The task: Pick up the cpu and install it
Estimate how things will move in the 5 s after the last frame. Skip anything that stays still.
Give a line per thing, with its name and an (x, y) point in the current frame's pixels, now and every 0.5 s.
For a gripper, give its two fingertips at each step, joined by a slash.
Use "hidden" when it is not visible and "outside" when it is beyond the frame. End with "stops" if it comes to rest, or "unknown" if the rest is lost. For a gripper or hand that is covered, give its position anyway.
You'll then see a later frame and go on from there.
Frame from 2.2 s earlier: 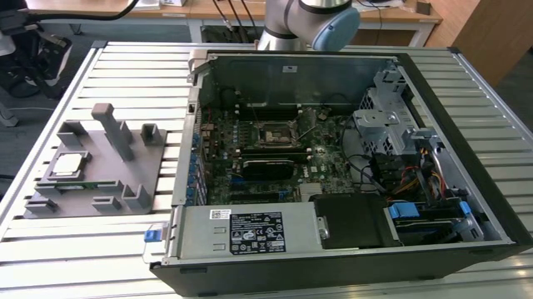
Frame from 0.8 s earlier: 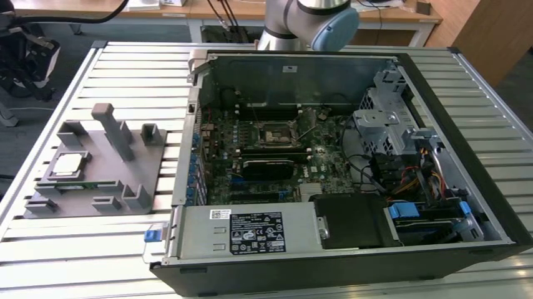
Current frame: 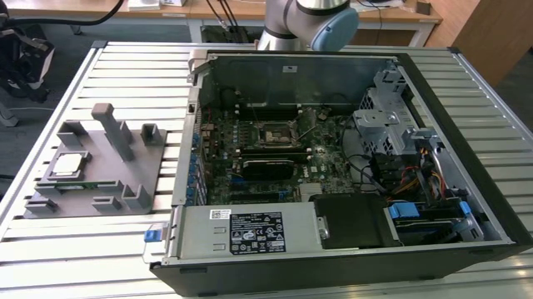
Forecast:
gripper: (46, 106)/(46, 106) (43, 107)/(43, 107) (41, 107)/(41, 107) (40, 107)/(40, 107) (40, 108)/(40, 108) (40, 108)/(40, 108) (40, 108)/(39, 108) (41, 110)/(41, 110) (44, 114)/(44, 114) (46, 116)/(46, 116) (51, 117)/(42, 117)

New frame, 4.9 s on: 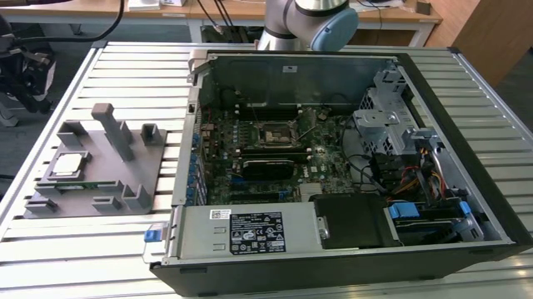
gripper: (49, 117)/(44, 117) (54, 117)/(38, 117) (62, 117)/(31, 117) (65, 119)/(31, 119) (66, 123)/(32, 123) (65, 127)/(31, 126) (66, 129)/(31, 128) (66, 130)/(32, 130) stops

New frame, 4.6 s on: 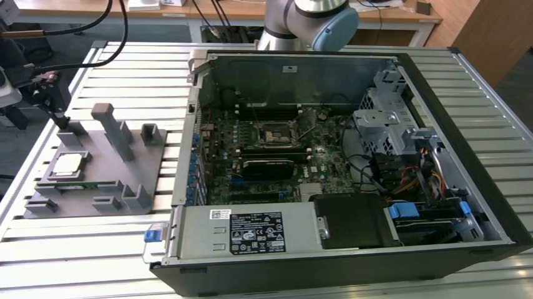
gripper: (67, 132)/(32, 133) (67, 133)/(33, 134) (68, 134)/(33, 135) (68, 134)/(33, 136) (68, 135)/(34, 137) (69, 136)/(34, 138) (69, 137)/(35, 139) (70, 140)/(36, 142) stops

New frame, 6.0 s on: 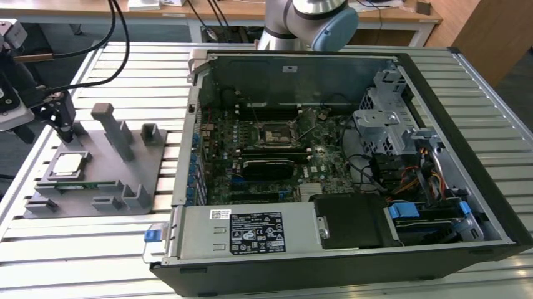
gripper: (71, 144)/(38, 146) (72, 145)/(39, 147) (72, 146)/(39, 148) (69, 147)/(36, 149) (70, 150)/(38, 151) (72, 152)/(40, 154) (73, 153)/(41, 155) (73, 154)/(41, 156) stops

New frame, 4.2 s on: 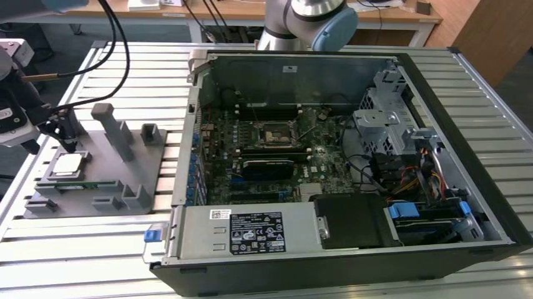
gripper: (74, 155)/(42, 156) (75, 156)/(43, 158) (76, 158)/(45, 160) (77, 159)/(46, 161) (78, 161)/(48, 163) (79, 162)/(49, 164) (81, 164)/(51, 165) (82, 166)/(52, 167) stops

